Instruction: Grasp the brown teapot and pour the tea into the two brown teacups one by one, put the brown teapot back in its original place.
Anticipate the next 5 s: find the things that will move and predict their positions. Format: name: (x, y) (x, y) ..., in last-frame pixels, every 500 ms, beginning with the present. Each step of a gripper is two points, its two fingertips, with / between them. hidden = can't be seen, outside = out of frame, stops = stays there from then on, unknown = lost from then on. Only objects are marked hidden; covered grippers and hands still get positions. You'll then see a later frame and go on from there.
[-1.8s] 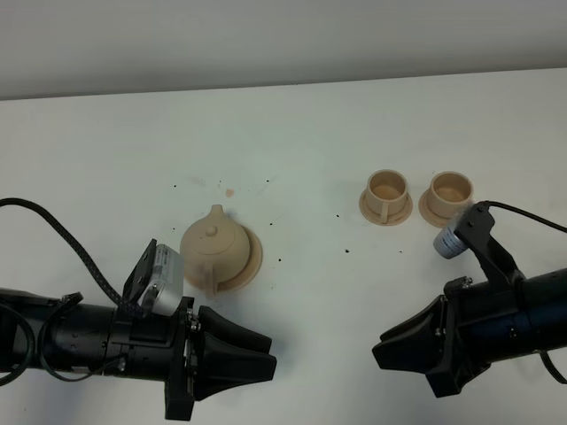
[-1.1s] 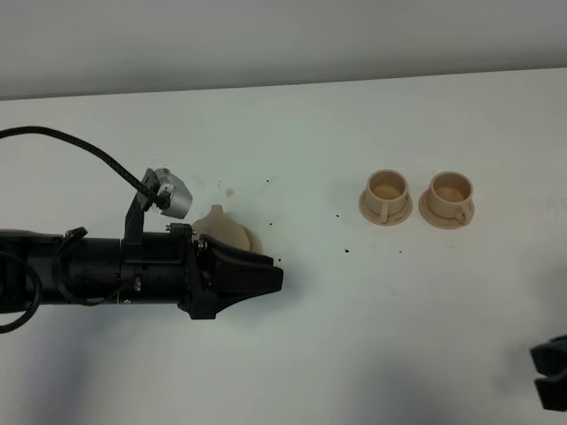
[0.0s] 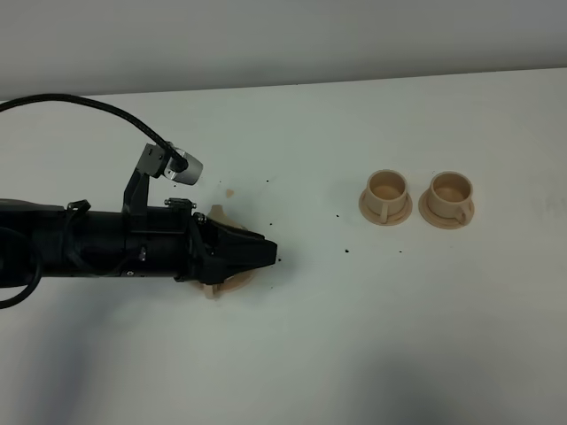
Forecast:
left gripper: (265, 242)/(276, 253) (259, 239)/(271, 249) (252, 236)/(266, 244) (202, 224)/(225, 233) (184, 235)/(212, 240) (186, 267)/(213, 267) (178, 275)/(204, 273) (187, 276)/(211, 274) (195, 281)/(218, 280) (199, 284)/(215, 284) (200, 286)/(214, 285)

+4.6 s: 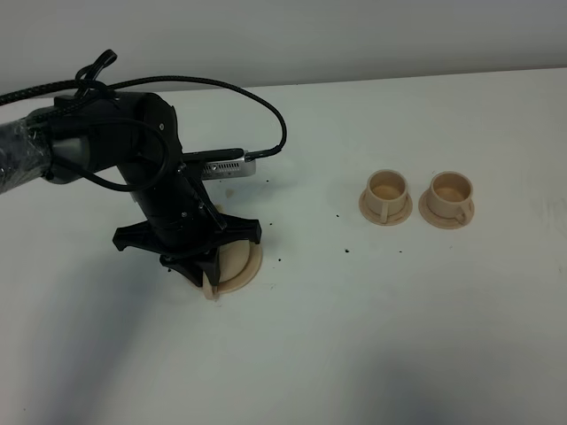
brown teapot: (214, 251) (215, 250) (217, 239) (219, 219) (253, 189) (288, 159) (313, 149) (320, 156) (327, 162) (327, 158) (328, 162)
left gripper: (200, 285)/(214, 284) (200, 285)/(214, 285) (194, 269)/(208, 270) (188, 249)/(201, 253) (220, 217)/(231, 224) (247, 176)/(254, 184) (271, 158)/(275, 167) (277, 161)/(280, 170) (283, 164)/(284, 173) (283, 158)/(284, 168) (285, 158)/(285, 168)

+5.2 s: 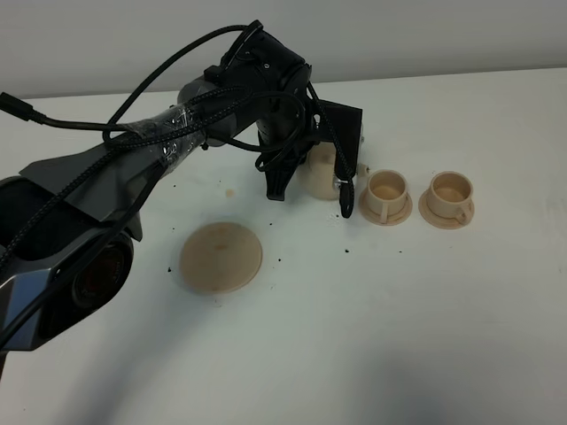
brown teapot: (329, 166) (335, 160) (340, 153) (344, 149) (350, 146) (355, 143) (358, 142) (359, 142) (359, 141) (360, 140) (360, 137)
left gripper: (286, 159)/(286, 169) (293, 150)/(293, 160) (298, 141)/(297, 151) (304, 133)/(302, 143) (313, 126)/(310, 135) (323, 118)/(317, 127) (329, 113)/(323, 122) (334, 110)/(327, 118) (338, 107)/(330, 114) (341, 104)/(333, 111) (341, 101)/(334, 108)

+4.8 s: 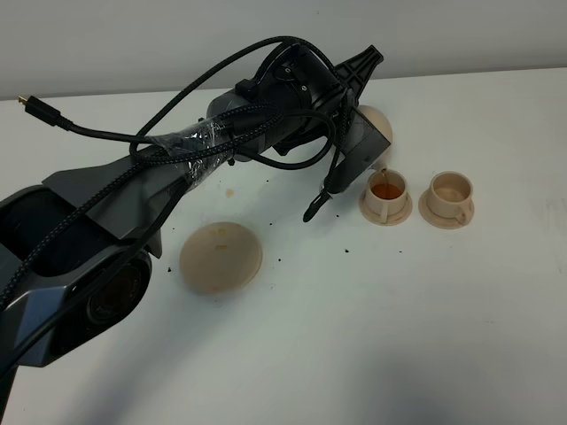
brown teapot: (360, 139) (360, 134) (361, 133) (363, 130) (366, 127) (368, 126) (367, 135) (358, 146) (344, 155) (329, 170) (356, 141)
left gripper: (341, 104)/(333, 111) (342, 98)/(334, 105) (345, 96)/(336, 103) (348, 93)/(339, 100) (352, 90)/(343, 96) (353, 89)/(345, 95) (349, 99)/(340, 107) (332, 117)/(325, 125) (306, 141)/(303, 150) (286, 171)/(287, 181) (312, 142)/(313, 152)

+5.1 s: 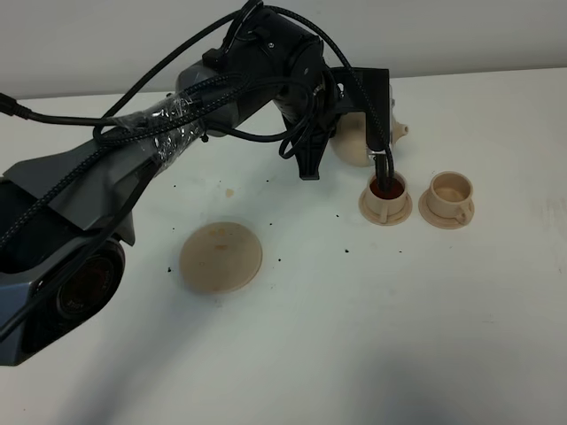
brown teapot: (362, 135) (387, 131) (412, 127) (427, 120) (435, 123) (438, 131) (439, 134) (437, 136) (430, 130) stops
left gripper: (318, 135)/(319, 145) (344, 126)/(344, 136) (370, 116)/(369, 126) (388, 104)/(386, 114) (397, 104)/(394, 114) (403, 109)/(399, 118) (408, 107)/(402, 116) (411, 105)/(405, 114) (409, 96)/(401, 104) (414, 95)/(405, 103) (418, 95)/(410, 102)

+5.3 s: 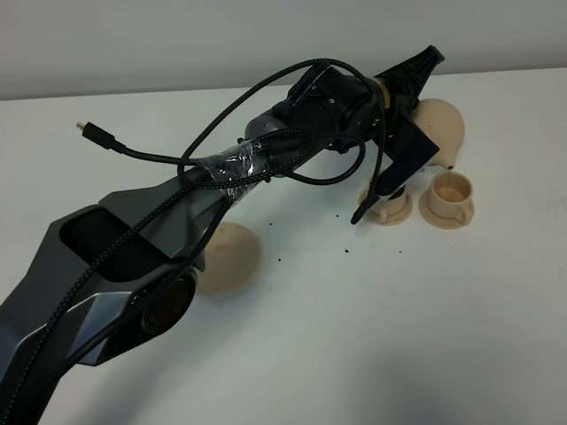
brown teapot: (432, 133) (437, 134) (438, 132) (439, 130) (441, 127) (443, 126) stops
left gripper: (421, 95)/(412, 101) (430, 94)/(421, 99) (433, 92)/(424, 97) (436, 91)/(426, 95) (438, 88)/(428, 92) (440, 87)/(430, 90) stops

